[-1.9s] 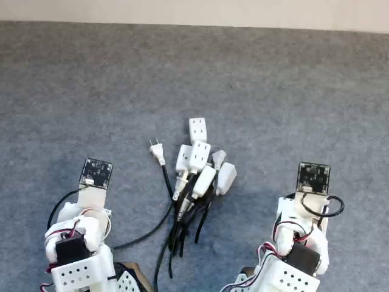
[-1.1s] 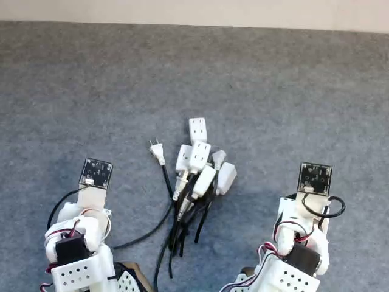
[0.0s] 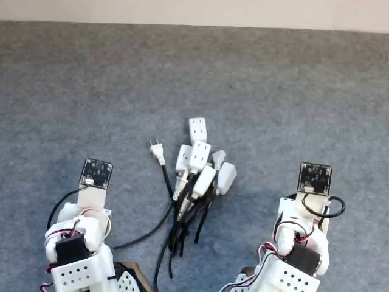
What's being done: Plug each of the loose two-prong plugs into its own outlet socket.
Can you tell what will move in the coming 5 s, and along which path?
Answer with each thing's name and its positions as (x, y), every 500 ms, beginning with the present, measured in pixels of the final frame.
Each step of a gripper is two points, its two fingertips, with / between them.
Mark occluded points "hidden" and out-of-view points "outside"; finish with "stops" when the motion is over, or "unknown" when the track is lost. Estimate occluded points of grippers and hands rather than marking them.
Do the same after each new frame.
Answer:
left gripper: (87, 201)/(95, 203) (87, 201)/(95, 203) (87, 201)/(95, 203) (87, 201)/(95, 203) (92, 198)/(100, 201) (97, 184)/(105, 187) (93, 179)/(102, 182) (89, 174)/(98, 177) (129, 160)/(143, 165) (172, 148)/(191, 156) (181, 157)/(199, 164)
right gripper: (292, 195)/(300, 196) (292, 195)/(300, 196) (292, 195)/(300, 196) (292, 195)/(300, 196) (292, 195)/(300, 196) (270, 203)/(278, 202) (268, 195)/(277, 194) (267, 187)/(276, 185) (260, 185)/(269, 184) (252, 184)/(260, 183) (247, 181)/(255, 180)

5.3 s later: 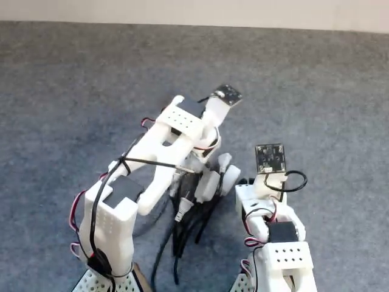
white outlet socket with black cord: (194, 162) hidden (108, 170) (121, 194) (129, 209) (126, 202) (123, 196) (124, 200) (127, 208) (127, 209) (128, 211)
left gripper: (186, 163)/(204, 169) (128, 137)/(142, 149) (101, 148)/(111, 165) (115, 187)/(123, 203) (124, 201)/(130, 217) (121, 194)/(127, 210) (113, 182)/(121, 195) (106, 180)/(116, 192) (104, 185)/(113, 196) (93, 171)/(103, 176) (81, 157)/(92, 156)
right gripper: (244, 179)/(252, 179) (244, 179)/(252, 179) (243, 182)/(252, 181) (238, 191)/(247, 189) (236, 197)/(244, 195) (236, 197)/(244, 195) (236, 197)/(244, 195) (236, 197)/(244, 195) (228, 197)/(238, 195) (210, 196)/(222, 193) (191, 196)/(205, 191)

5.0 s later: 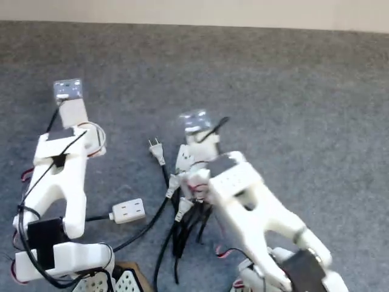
left gripper: (81, 157)/(92, 156) (80, 157)/(91, 156) (79, 158)/(90, 157) (78, 158)/(89, 157) (78, 158)/(89, 157) (78, 158)/(89, 157) (78, 158)/(89, 157) (78, 159)/(90, 157) (82, 152)/(98, 153) (87, 144)/(108, 148) (96, 142)/(121, 149)
right gripper: (191, 196)/(205, 191) (184, 196)/(199, 191) (176, 197)/(193, 192) (168, 197)/(187, 192) (166, 196)/(184, 190) (162, 197)/(181, 191) (162, 195)/(175, 191) (172, 189)/(183, 187) (184, 181)/(194, 178) (195, 173)/(205, 169) (191, 178)/(200, 172)

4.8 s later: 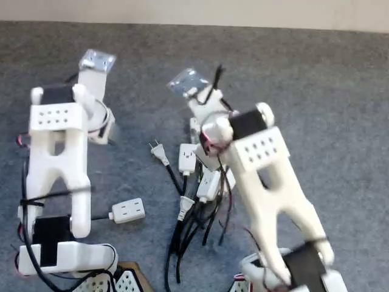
white two-prong plug with black cord: hidden hidden hidden hidden hidden hidden (163, 190) (154, 193) (146, 197) (142, 201) (140, 204)
left gripper: (90, 139)/(114, 144) (105, 147)/(131, 155) (118, 164)/(148, 174) (124, 172)/(158, 180) (124, 170)/(163, 176) (125, 169)/(168, 172) (41, 151)/(73, 141) outside outside outside outside
right gripper: (202, 169)/(211, 163) (175, 193)/(183, 186) (161, 207)/(169, 201) (162, 205)/(169, 198) (166, 196)/(173, 189) (170, 186)/(177, 179) (161, 191)/(170, 185) (149, 197)/(159, 191) (141, 201)/(151, 195) (138, 204)/(147, 199) (135, 207)/(145, 201)

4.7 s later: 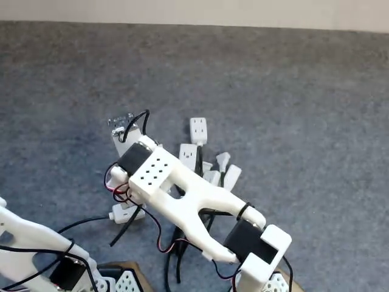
white outlet socket with black cord: (128, 211) (128, 212) (129, 213) (129, 214) (129, 214) (128, 211) (127, 203) (115, 182) (71, 150) (17, 122) hidden
white two-prong plug with black cord: (141, 203) (139, 205) (138, 207) (138, 205) (136, 203) (136, 202) (137, 198) (126, 180) (80, 146) (24, 114) hidden
left gripper: outside outside outside outside (62, 164)/(87, 173) (114, 203)/(123, 222) (118, 195)/(128, 213) (109, 176)/(119, 190) (64, 147)/(78, 155) (9, 124)/(26, 122) (0, 134)/(6, 127)
right gripper: (136, 206)/(146, 200) (134, 208)/(144, 202) (133, 210)/(144, 203) (153, 185)/(170, 177) (203, 168)/(221, 162) (236, 196)/(249, 193) (235, 197)/(245, 194) (234, 198)/(243, 195) stops

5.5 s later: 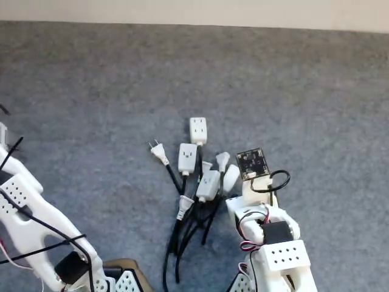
white outlet socket with black cord: (1, 135) (5, 134) (10, 133) stops
white outlet socket with black cord: (208, 186) (208, 186) (208, 186) (208, 186) (208, 186) (204, 178) (185, 164) (185, 164) (185, 164) (152, 175) (119, 186)
white two-prong plug with black cord: (185, 206) (185, 206) (185, 206) (185, 206) (184, 206) (179, 202) (168, 190) stops
white outlet socket with black cord: (187, 159) (187, 159) (187, 159) hidden hidden hidden (180, 151) hidden hidden hidden (180, 151)
left gripper: (0, 144)/(9, 140) (64, 156)/(76, 162) (128, 168)/(144, 185) (179, 183)/(194, 197) (190, 191)/(202, 200) (181, 186)/(190, 192) (159, 165)/(168, 169) (170, 168)/(183, 185) (177, 161)/(188, 178) (146, 169)/(154, 186) (113, 179)/(120, 196)
right gripper: (233, 198)/(242, 196) (240, 201)/(249, 199) (247, 203)/(255, 202) (257, 201)/(266, 201) (257, 201)/(266, 201) (257, 201)/(265, 201) (255, 200)/(263, 200) (252, 201)/(261, 200) stops

